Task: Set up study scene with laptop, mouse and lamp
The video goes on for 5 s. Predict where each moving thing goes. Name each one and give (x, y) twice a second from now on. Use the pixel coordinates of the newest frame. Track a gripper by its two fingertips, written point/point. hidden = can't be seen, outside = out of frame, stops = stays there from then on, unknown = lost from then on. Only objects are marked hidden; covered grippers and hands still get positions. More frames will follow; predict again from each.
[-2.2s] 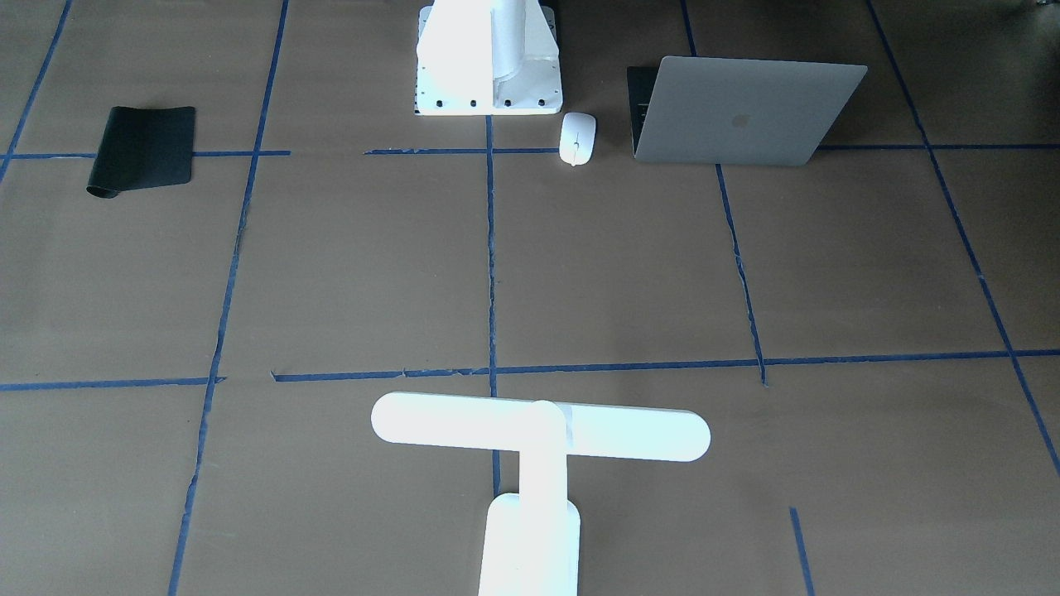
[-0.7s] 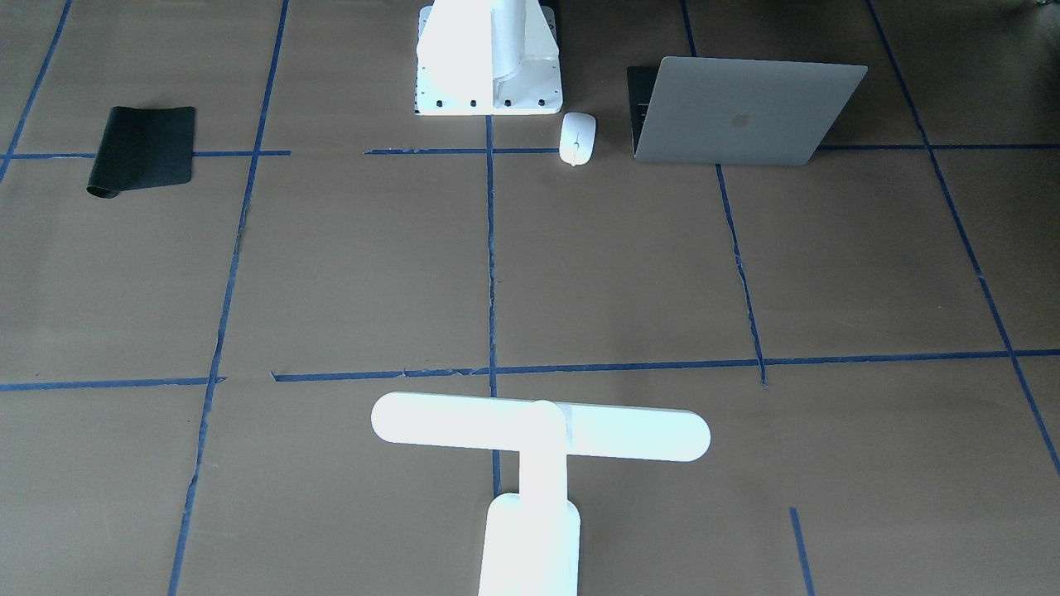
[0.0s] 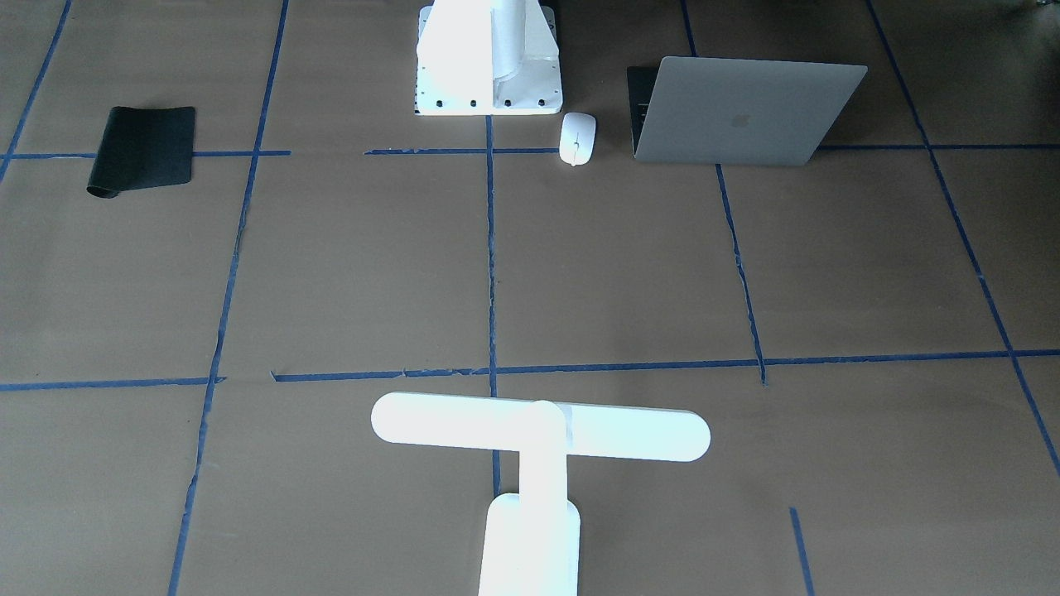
robot's left gripper: outside outside outside outside (1055, 56)/(1007, 78) (965, 17)/(932, 52) (885, 29)/(866, 73) (815, 44)/(806, 89) (795, 46)/(791, 92) (786, 47)/(787, 93) (766, 43)/(767, 88)

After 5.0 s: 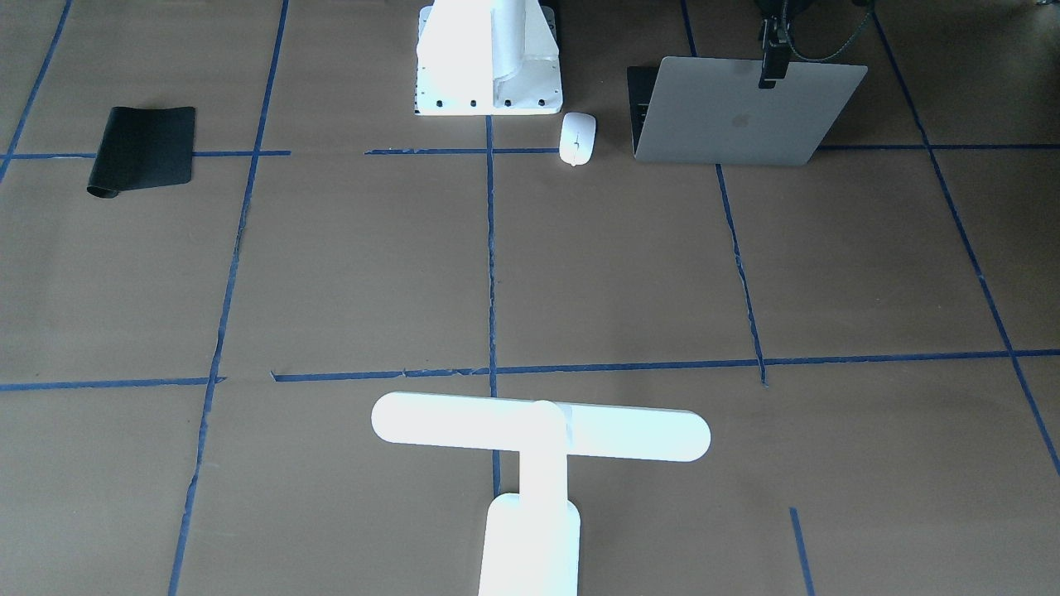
silver laptop: (740, 111) (743, 110) (745, 108) (758, 114) (793, 136) (772, 188) (717, 259) (654, 312) (565, 314) (522, 315) (506, 315)
robot's left gripper: (766, 43)/(766, 88) (772, 58)/(774, 87) (771, 74)/(771, 76) (793, 73)/(793, 75) (835, 83)/(835, 85) (825, 173)/(826, 175) (772, 249)/(773, 252) (678, 289)/(678, 292) (589, 297)/(589, 300) (529, 305)/(530, 308) (524, 314)/(524, 317)

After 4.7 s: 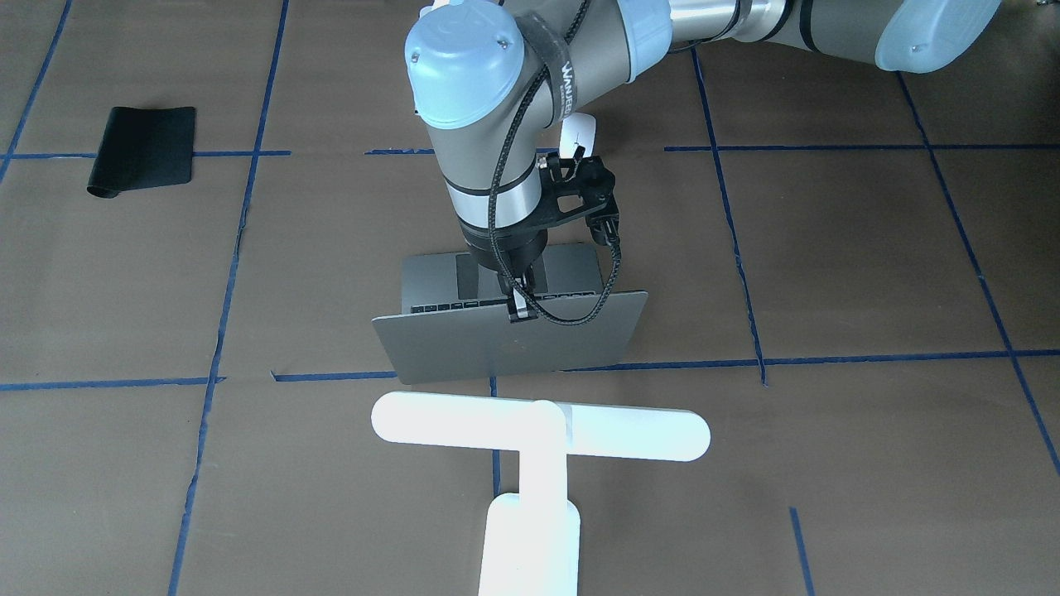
robot's left gripper: (524, 311)/(524, 314) (523, 314)/(524, 320) (521, 289)/(528, 342) (571, 258)/(561, 318) (641, 185)/(611, 230) (637, 161)/(593, 193) (643, 153)/(596, 180) (649, 136)/(599, 159) (651, 133)/(600, 154) (647, 131)/(596, 152) (643, 130)/(592, 150)
robot's right gripper: outside outside outside outside outside outside outside (55, 176)/outside (146, 171)/(89, 170) (136, 156)/(82, 154) (139, 154)/(87, 155)

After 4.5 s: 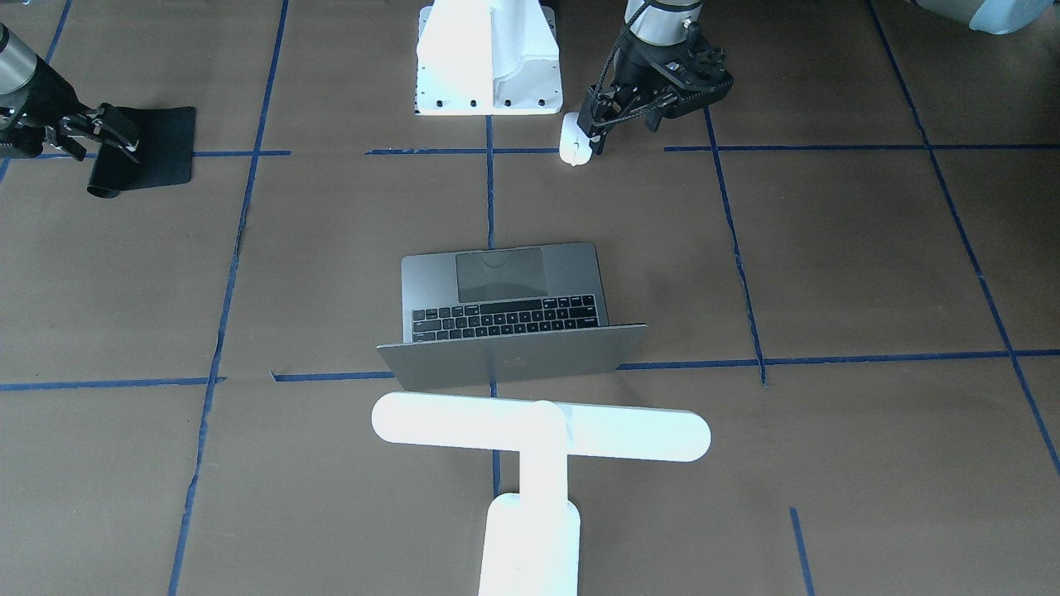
black mouse pad: (144, 149) (144, 149) (144, 149) (144, 149) (143, 150) (151, 158) (180, 183) (216, 211) (268, 245) (321, 279) (340, 297)
robot's right gripper: (136, 156)/(81, 154) (140, 153)/(88, 155) (135, 142)/(83, 144) (128, 142)/(78, 143) (122, 145)/(93, 146) (111, 148)/(109, 148) (141, 163)/(139, 163) (192, 188)/(191, 188) (254, 223)/(253, 224) (310, 267)/(309, 268) (306, 285)/(305, 286)

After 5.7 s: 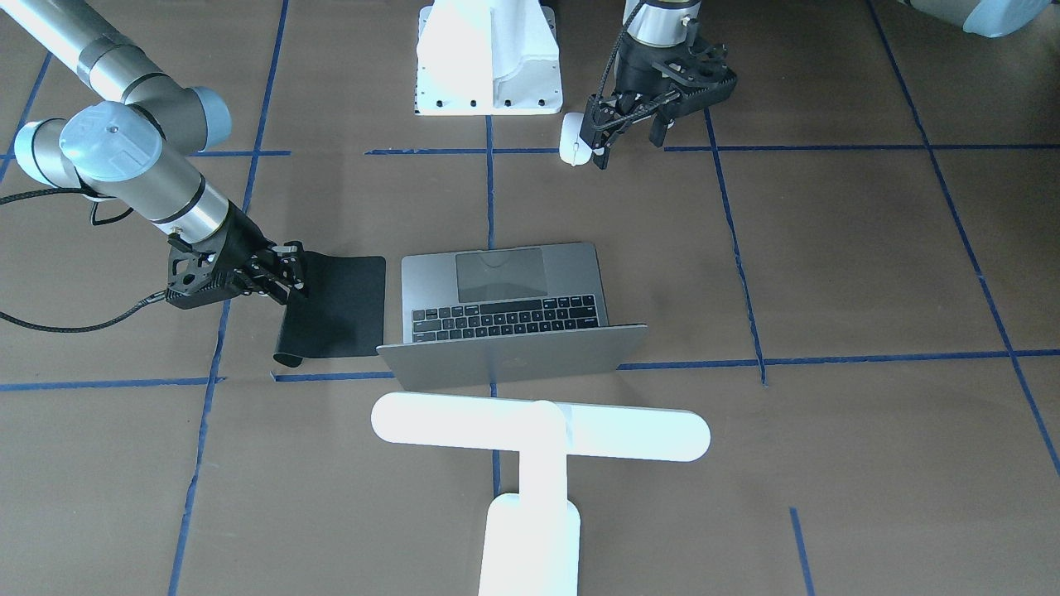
white computer mouse: (576, 137) (576, 137) (576, 137) (576, 137) (576, 137) (576, 137) (576, 137) (576, 137) (576, 137) (573, 140) (558, 151)
robot's left gripper: (652, 146)/(600, 166) (627, 127)/(575, 142) (629, 124)/(577, 128) (619, 113)/(570, 113) (606, 116)/(557, 117) (597, 123)/(549, 124) (599, 127)/(551, 129) (601, 132)/(553, 135) (602, 137)/(554, 140) (591, 142)/(558, 144) (589, 148)/(556, 149)
robot's right gripper: (303, 293)/(283, 298) (275, 299)/(221, 308) (223, 308)/(163, 313) (157, 297)/(86, 302) (133, 293)/(57, 300) stops

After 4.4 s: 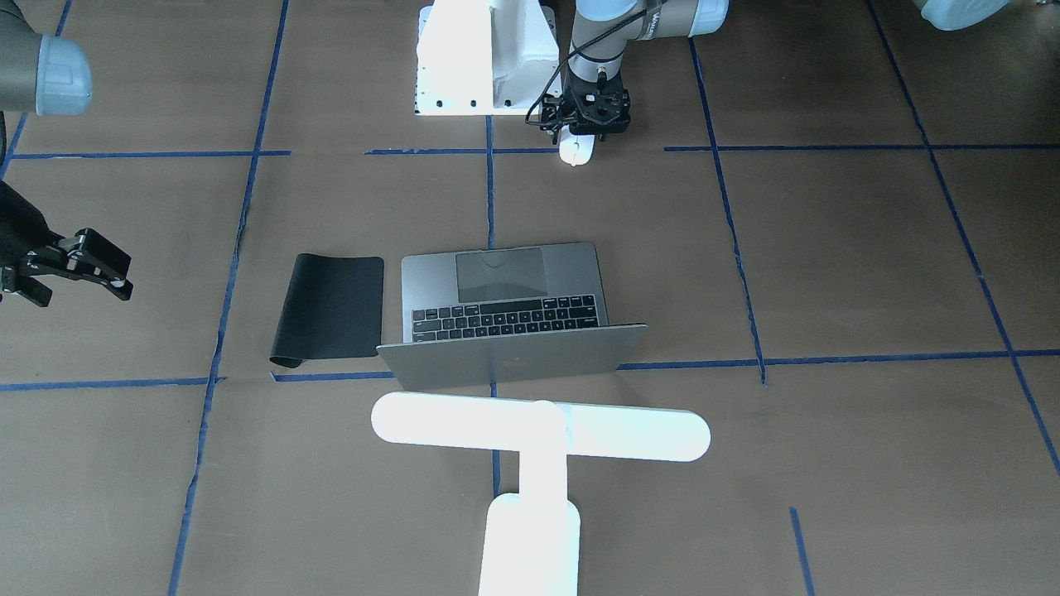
white computer mouse: (576, 137) (562, 149) (547, 160) (488, 187) (429, 223) (385, 259) (340, 294) (342, 301) (346, 306) stops
robot's left gripper: (596, 140)/(554, 142) (590, 145)/(557, 146) (571, 161)/(536, 161) (506, 190)/(468, 187) (425, 236)/(382, 235) (376, 276)/(332, 276) (360, 297)/(317, 297) (364, 303)/(323, 303) (373, 297)/(311, 297) (372, 292)/(309, 293) (445, 247)/(383, 250)
robot's right gripper: (127, 293)/(52, 299) (127, 293)/(52, 299) (119, 292)/(43, 298) (56, 278)/outside outside outside outside outside outside outside outside

